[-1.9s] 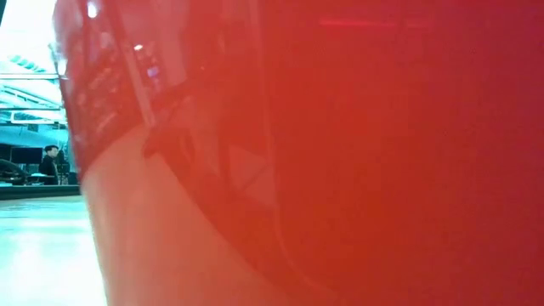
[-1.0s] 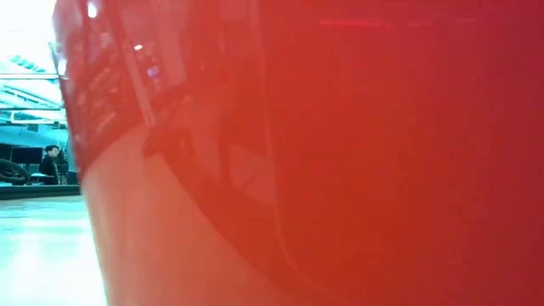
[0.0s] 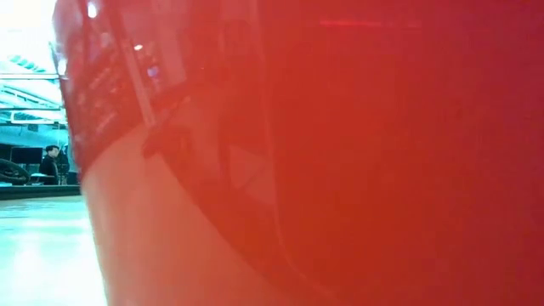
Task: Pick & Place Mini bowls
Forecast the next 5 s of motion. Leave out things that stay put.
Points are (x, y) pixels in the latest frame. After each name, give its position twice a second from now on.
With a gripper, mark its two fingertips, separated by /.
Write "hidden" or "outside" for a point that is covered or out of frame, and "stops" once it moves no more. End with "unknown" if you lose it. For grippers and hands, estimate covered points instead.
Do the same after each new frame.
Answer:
glossy red mini bowl: (340, 153) (340, 153) (340, 153) (340, 153) (340, 153) (340, 153) (340, 153) (326, 153) (323, 126) (342, 80) (336, 113)
left gripper: outside outside outside outside outside outside outside outside outside (283, 100)/(293, 92) (294, 126)/(303, 120)

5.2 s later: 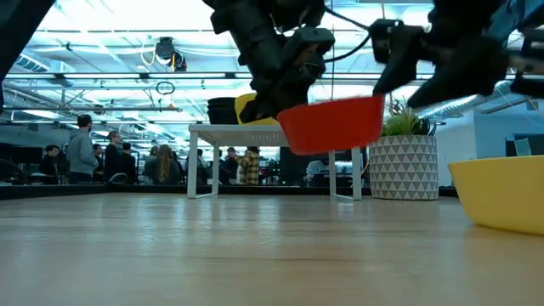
glossy red mini bowl: (332, 125) (328, 149) (331, 159) (345, 153) (375, 133) (366, 87) (336, 81) (325, 102) (321, 110) stops
left gripper: (292, 137)/(301, 132) (294, 154)/(303, 150) (298, 156)/(307, 154) (304, 159)/(319, 147) (313, 86)/(326, 61) (270, 23)/(285, 8) (225, 5)/(263, 1) outside outside outside outside
right gripper: (374, 94)/(408, 105) (348, 136)/(375, 156) (361, 163)/(366, 169) (370, 157)/(375, 162) (393, 133)/(396, 138) (369, 83)/(372, 87) (330, 76)/(332, 79) (315, 97)/(318, 100) (312, 97)/(316, 101) (312, 78)/(316, 82) (359, 54)/(380, 66)

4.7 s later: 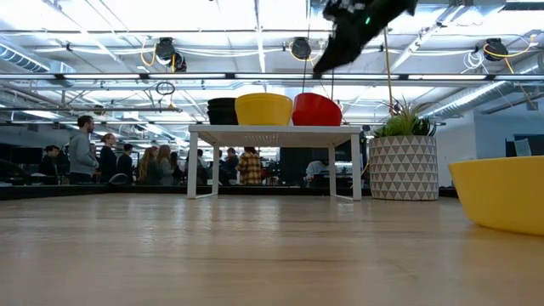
glossy red mini bowl: hidden hidden hidden hidden hidden hidden hidden (337, 39) (309, 67) (310, 79) (313, 87)
yellow mini bowl: (525, 194) (525, 194) (525, 194) (525, 194) (525, 194) (520, 194) (511, 194) (502, 194) stops
right gripper: (312, 70)/(316, 75) (390, 43)/(422, 59) (463, 55)/(511, 73) (500, 109)/(541, 122) (513, 139)/(542, 153) (477, 121)/(499, 133) (411, 77)/(425, 85) (345, 33)/(350, 37) (317, 65)/(321, 68) (317, 76)/(321, 78) (321, 85)/(325, 88)

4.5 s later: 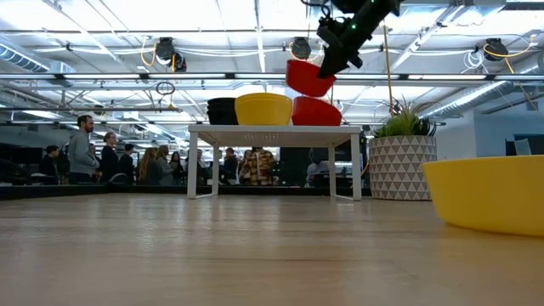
glossy red mini bowl: (310, 79) (313, 87) (316, 95) (320, 103) (320, 108) stops
yellow mini bowl: (502, 194) (502, 194) (502, 194) (502, 194) (502, 194) (502, 194) (502, 194) (502, 194) (502, 194) (501, 190) (439, 131)
left gripper: outside outside outside outside outside outside (201, 49)/(283, 36) (189, 36)/(282, 10) (175, 21)/(267, 1) (167, 13)/(258, 0) (166, 7)/(256, 0)
right gripper: (317, 76)/(321, 78) (321, 85)/(325, 88) (324, 95)/(328, 97) (328, 105)/(332, 107) (323, 80)/(329, 85) (344, 51)/(357, 60) (404, 16)/(429, 31) (421, 67)/(444, 101) (430, 156)/(460, 170) (442, 177)/(461, 182) (402, 125)/(410, 128)

